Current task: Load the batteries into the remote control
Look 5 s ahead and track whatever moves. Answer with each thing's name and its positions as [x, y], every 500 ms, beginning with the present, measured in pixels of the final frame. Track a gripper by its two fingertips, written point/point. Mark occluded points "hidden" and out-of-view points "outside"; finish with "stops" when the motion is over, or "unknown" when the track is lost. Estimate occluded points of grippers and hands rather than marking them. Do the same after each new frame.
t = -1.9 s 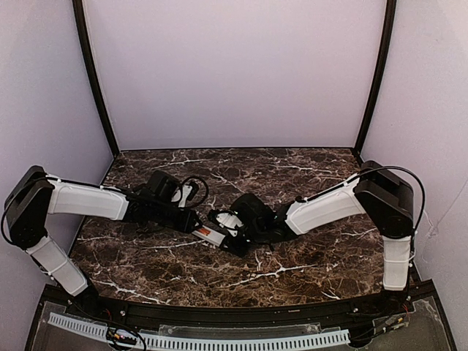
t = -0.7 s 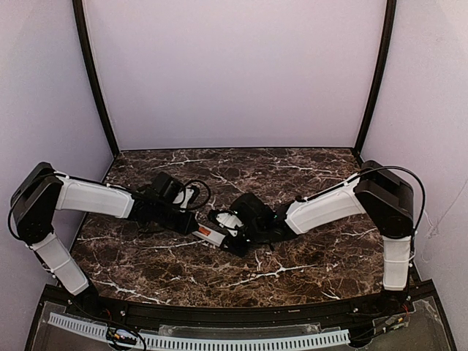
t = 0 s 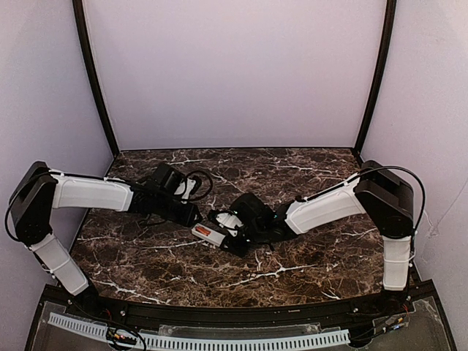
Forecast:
orange battery: [203, 231] [203, 231] [203, 231] [203, 231] [203, 232] [203, 233] [203, 234] [204, 238] stops
robot's left gripper: [195, 218]/[201, 220] [197, 221]/[201, 222] [196, 224]/[200, 225] [197, 226]/[199, 226] [198, 229]/[199, 230] [203, 232]/[206, 233] [188, 222]/[198, 226] [184, 217]/[197, 221] [206, 199]/[220, 204] [228, 194]/[244, 203] [237, 201]/[252, 210]
robot's right gripper: [222, 248]/[227, 241] [222, 248]/[227, 240] [222, 248]/[227, 241] [222, 248]/[227, 241] [222, 249]/[227, 241] [222, 249]/[227, 241] [226, 251]/[236, 236] [237, 238]/[248, 224] [250, 216]/[264, 203] [270, 204]/[286, 194] [269, 204]/[285, 194]

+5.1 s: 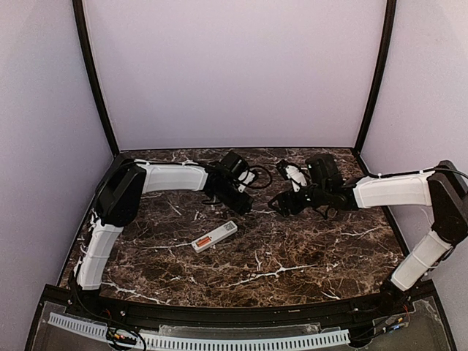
small white battery cover: hidden hidden [217, 205] hidden [221, 198] [221, 198] [221, 198] [221, 198] [219, 200] [212, 207] [202, 210]
robot's left gripper: [236, 201]/[249, 210] [217, 206]/[222, 209] [210, 208]/[215, 211] [193, 212]/[198, 215] [183, 216]/[193, 224] [211, 196]/[225, 207] [214, 191]/[226, 201] [216, 193]/[224, 201] [217, 200]/[221, 205] [208, 207]/[212, 211] [197, 210]/[201, 214]
robot's right gripper: [269, 204]/[285, 194] [272, 209]/[287, 199] [272, 208]/[286, 198] [270, 208]/[284, 199] [268, 211]/[282, 202] stops

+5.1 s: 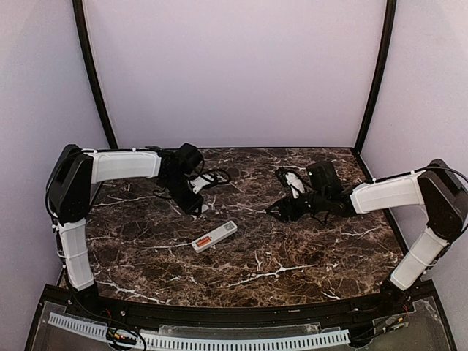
small white battery cover: [200, 211] [202, 231] [204, 236] [204, 238] stops
robot's left gripper: [196, 210]/[200, 214] [194, 229]/[198, 234] [199, 235]/[202, 240] [196, 240]/[200, 244] [197, 241]/[201, 246] [196, 240]/[201, 246] [191, 226]/[205, 245] [191, 230]/[204, 251] [193, 235]/[204, 252] [193, 238]/[201, 250] [193, 239]/[199, 249]
robot's right gripper: [267, 211]/[280, 203] [266, 213]/[277, 205] [260, 212]/[272, 205] [254, 212]/[270, 203] stops

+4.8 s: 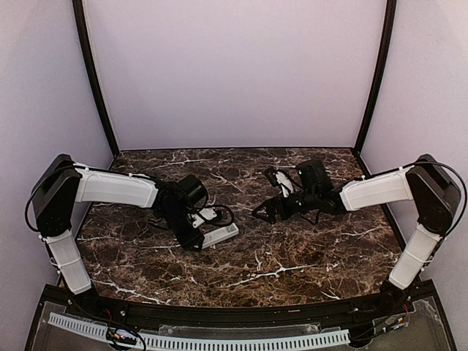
robot's left gripper: [193, 240]/[200, 249] [192, 236]/[201, 249] [193, 236]/[200, 247] [190, 232]/[200, 246] [182, 225]/[192, 236] [184, 231]/[192, 233] [186, 226]/[192, 228] [187, 227]/[193, 229] [186, 228]/[192, 230] [187, 232]/[193, 235] [188, 234]/[194, 236]
robot's right gripper: [253, 214]/[269, 205] [253, 214]/[269, 205] [253, 214]/[269, 205] [252, 215]/[268, 205] [243, 211]/[256, 202] [218, 223]/[227, 217] [213, 235]/[218, 232] [212, 238]/[216, 235] stops

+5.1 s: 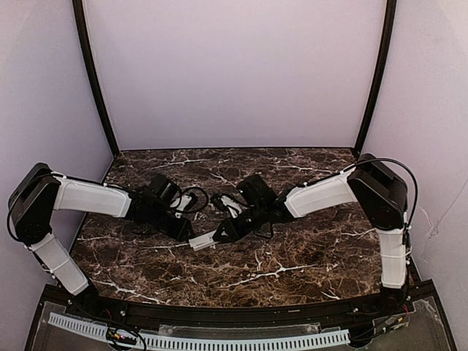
robot's left gripper: [188, 234]/[194, 236] [188, 228]/[194, 231] [190, 231]/[196, 234] [188, 232]/[194, 235] [189, 233]/[195, 236] [188, 232]/[194, 235] [189, 233]/[195, 236] [190, 233]/[195, 237] [183, 222]/[193, 226] [180, 242]/[189, 243] [185, 244]/[193, 243]

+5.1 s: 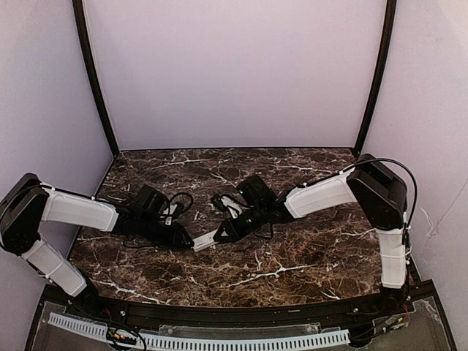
robot's left gripper: [185, 245]/[193, 244] [189, 247]/[195, 245] [184, 244]/[198, 241] [187, 225]/[195, 225] [190, 228]/[195, 229] [194, 233]/[198, 235] [196, 236]/[200, 237] [189, 226]/[198, 229] [175, 241]/[190, 243] [180, 245]/[196, 246] [185, 242]/[200, 243]

